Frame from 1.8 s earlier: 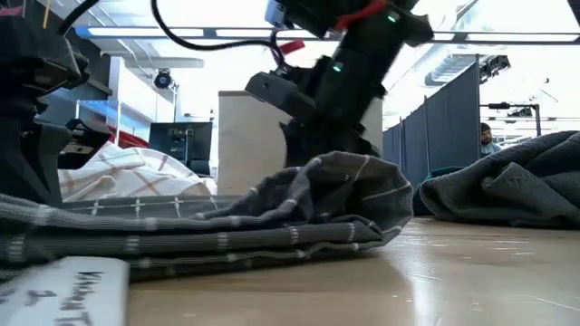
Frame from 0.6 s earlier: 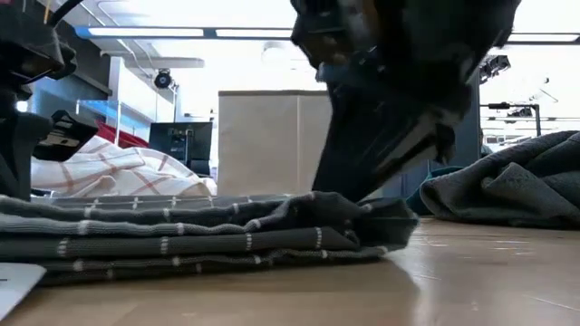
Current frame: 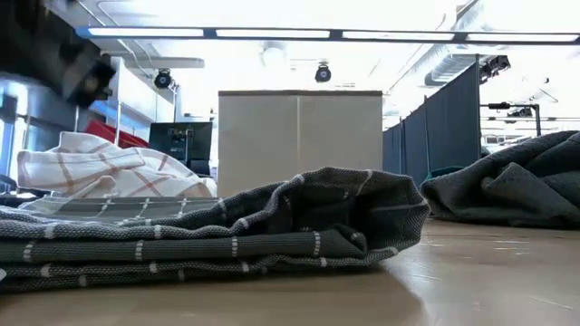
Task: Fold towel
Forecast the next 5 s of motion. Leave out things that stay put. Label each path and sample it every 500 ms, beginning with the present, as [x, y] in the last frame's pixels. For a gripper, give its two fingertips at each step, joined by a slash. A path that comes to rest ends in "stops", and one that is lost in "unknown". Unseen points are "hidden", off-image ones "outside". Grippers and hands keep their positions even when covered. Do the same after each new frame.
grey checked towel: [195, 232] [167, 234] [135, 234] [88, 229] [40, 223] [2, 219] stops
robot's left gripper: [66, 70]/[66, 70] [154, 107]/[154, 107] outside outside outside outside outside [184, 45]/[184, 45] [214, 64]/[214, 64] [203, 89]/[203, 89] [202, 92]/[202, 92]
robot's right gripper: outside outside outside outside outside outside [395, 15]/[395, 15] [463, 16]/[463, 16] [538, 65]/[538, 65] outside [559, 143]/[567, 143]

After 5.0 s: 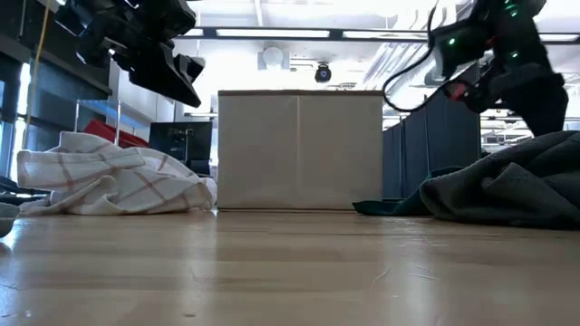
dark grey textured towel: [518, 186] [518, 186] [518, 185] [501, 181] [457, 173] [412, 165] [384, 189] [367, 204] stops
robot's left gripper: [202, 92]/[202, 92] [199, 97]/[199, 97] [197, 100]/[197, 100] [199, 99]/[199, 99] [205, 101]/[205, 101] [216, 91]/[216, 91] [209, 84]/[209, 84] [184, 85]/[184, 85] [146, 114]/[146, 114] [148, 151]/[141, 135] [202, 181]/[195, 156]
robot's right gripper: [559, 143]/[567, 143] [551, 162]/[559, 164] [558, 163]/[559, 163] [550, 116]/[550, 116] [467, 23]/[467, 23] outside [312, 14]/[313, 16] [370, 7]/[375, 22] [355, 16]/[362, 45] outside/[337, 15] outside

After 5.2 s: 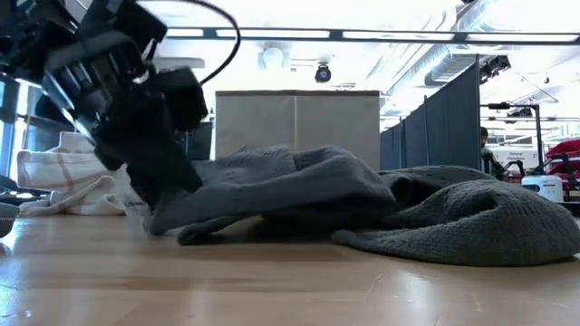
dark grey textured towel: [362, 205] [323, 161] [266, 180] [245, 200] [245, 208] [249, 197] [292, 190] [319, 193] [313, 201] stops
robot's left gripper: [202, 182]/[195, 167] outside outside [169, 92]/[169, 92] [143, 108]/[143, 108] [145, 106]/[145, 106] [132, 111]/[132, 111] [87, 134]/[87, 134] [87, 133]/[87, 133] [86, 126]/[86, 126] [92, 121]/[92, 121]
robot's right gripper: outside outside outside [360, 65]/[337, 82] [279, 175]/[261, 145] [239, 152]/[240, 151] [397, 103]/[397, 103] [453, 148]/[454, 146] [492, 116]/[500, 119] [422, 46]/[441, 80] [415, 139]/[451, 181]

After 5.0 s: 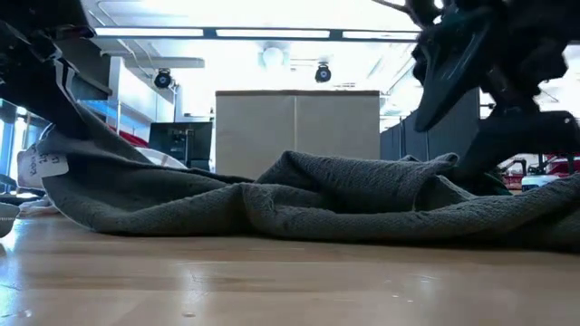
dark grey textured towel: [313, 201] [313, 199] [331, 168] [346, 170] [353, 177] [358, 179] stops
robot's left gripper: [92, 121]/[92, 121] [92, 121]/[92, 121] [93, 102]/[93, 102] [70, 81]/[70, 81] [129, 152]/[128, 152] [139, 107]/[116, 105] [93, 127]/[50, 129] [121, 175]/[77, 201] [137, 148]/[103, 174] [144, 132]/[116, 158] [145, 153]/[116, 177]
robot's right gripper: [417, 136]/[455, 179] [397, 168]/[406, 178] outside outside [526, 67]/[526, 67] [506, 58]/[506, 58] [496, 54]/[496, 54] [493, 47]/[493, 47] [483, 51]/[483, 51] [482, 50]/[482, 50] [480, 47]/[480, 47]

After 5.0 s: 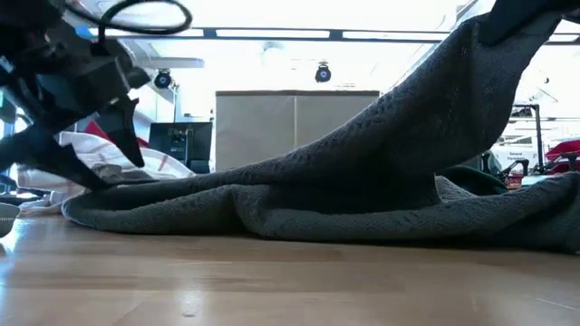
dark grey textured towel: [358, 176] [358, 174] [368, 156] [384, 129] [396, 105] [363, 109] [326, 111] [296, 129] [298, 157] [329, 168] [352, 175]
robot's left gripper: [145, 154]/[116, 179] [146, 168]/[135, 179] [127, 120]/[126, 120] outside outside outside outside outside outside outside outside
robot's right gripper: [479, 47]/[479, 47] [472, 42]/[472, 42] outside outside outside outside outside outside outside outside outside

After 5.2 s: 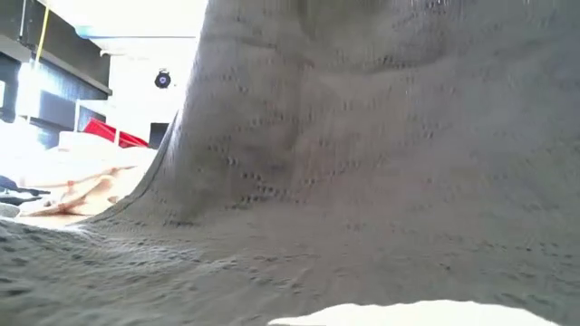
dark grey textured towel: [358, 177] [372, 186] [368, 186] [353, 188] [351, 188] [353, 188] [344, 193] [334, 199] [331, 203] [331, 200] [322, 204]
robot's left gripper: outside outside [239, 2]/[239, 2] [204, 0]/[204, 0] [214, 16]/[214, 16] outside outside outside outside [194, 14]/[194, 14] [170, 29]/[170, 29]
robot's right gripper: outside outside outside outside outside outside outside [438, 24]/[438, 24] [426, 7]/[426, 7] [485, 37]/[485, 37] [507, 49]/[507, 49]

